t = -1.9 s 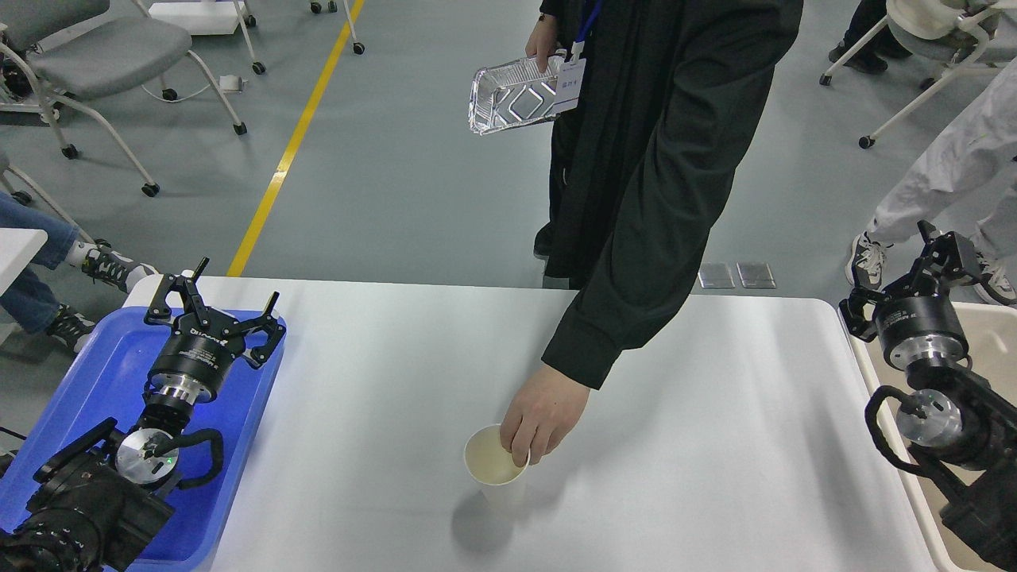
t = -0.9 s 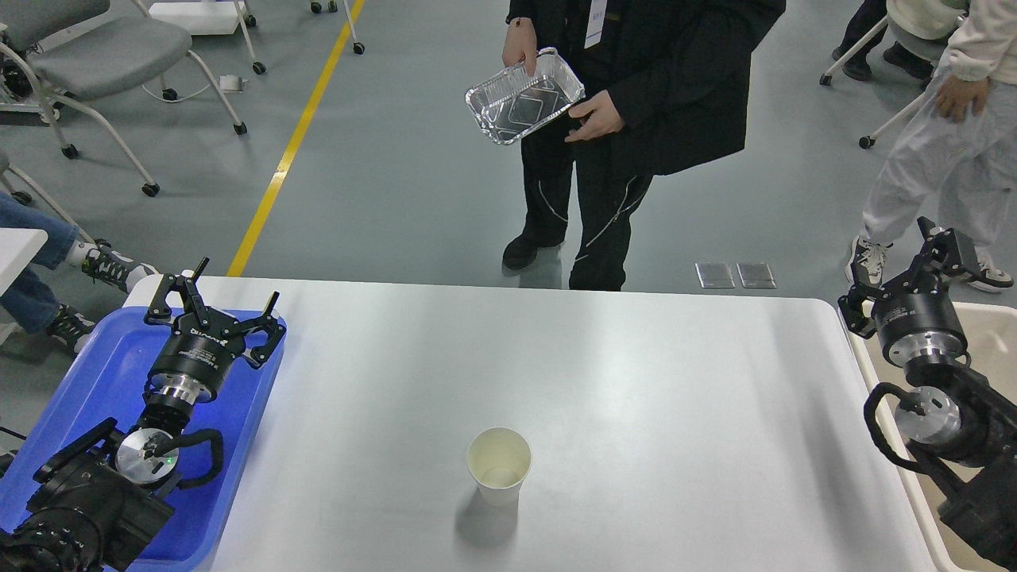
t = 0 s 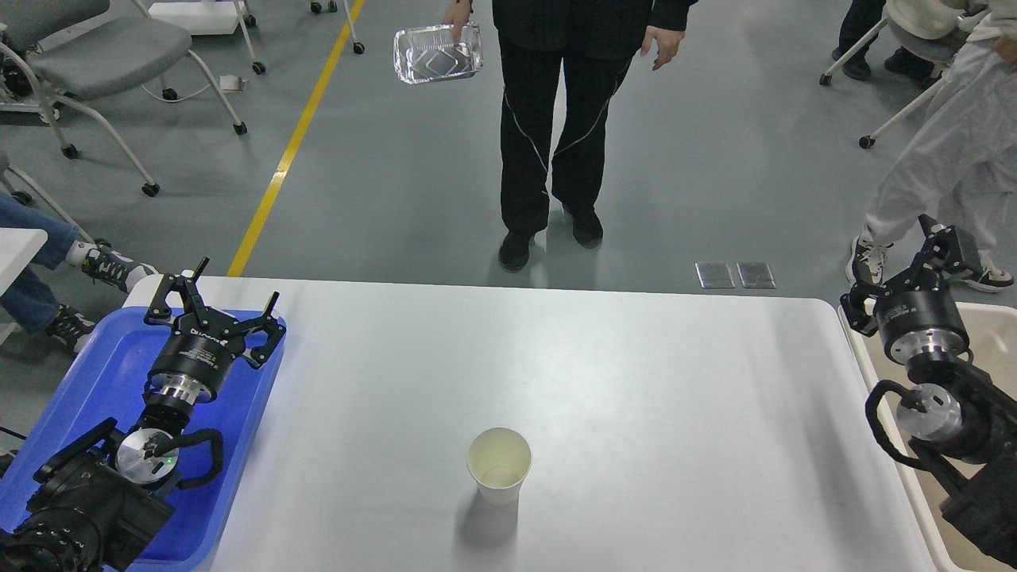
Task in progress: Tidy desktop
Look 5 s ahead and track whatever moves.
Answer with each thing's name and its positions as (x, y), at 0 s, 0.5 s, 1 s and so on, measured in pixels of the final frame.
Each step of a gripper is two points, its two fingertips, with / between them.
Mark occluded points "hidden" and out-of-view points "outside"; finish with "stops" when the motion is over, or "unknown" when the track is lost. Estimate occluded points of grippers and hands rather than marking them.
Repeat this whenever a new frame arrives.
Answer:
aluminum foil tray: (437, 52) hidden hidden hidden (623, 22) hidden hidden hidden hidden hidden hidden
robot's right gripper: (941, 220)/(877, 260) (912, 177)/(862, 228) (799, 109)/(796, 166) (667, 169)/(706, 190) (546, 310)/(593, 290) (505, 392)/(549, 357) (508, 429)/(551, 399) (498, 432)/(544, 412) (503, 438)/(549, 422) (508, 444)/(554, 429) (518, 454)/(548, 441)

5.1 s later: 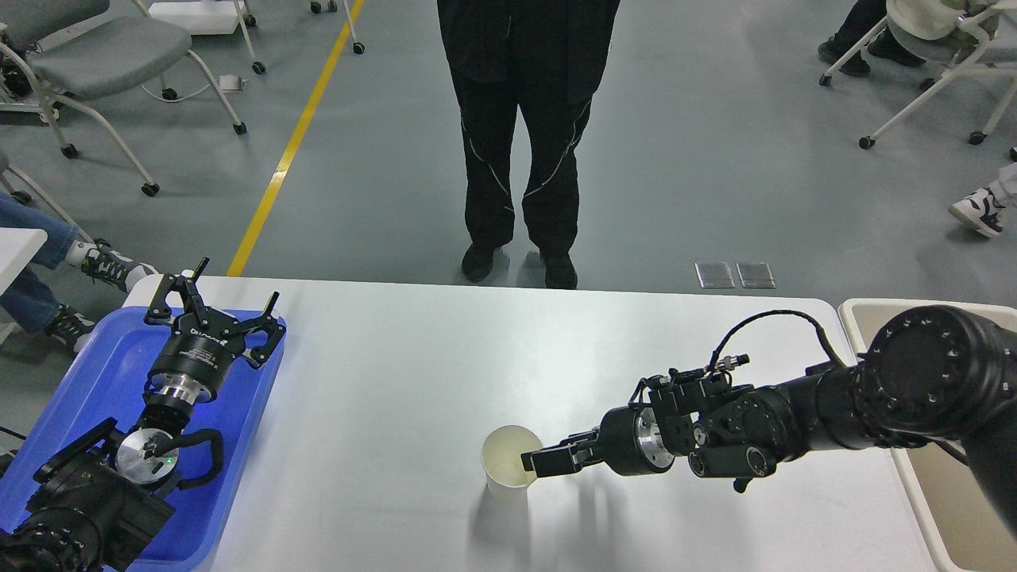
white paper cup: (512, 462) (505, 453) (487, 441) (437, 388) (432, 285) (601, 155) hidden hidden hidden (985, 440) hidden
robot's right gripper: (520, 454)/(540, 443) (518, 450)/(518, 450) (506, 430)/(506, 430) (437, 373)/(437, 373) (447, 251)/(447, 251) (604, 126)/(604, 126) (907, 147)/(907, 147) outside outside outside (1010, 408)/outside

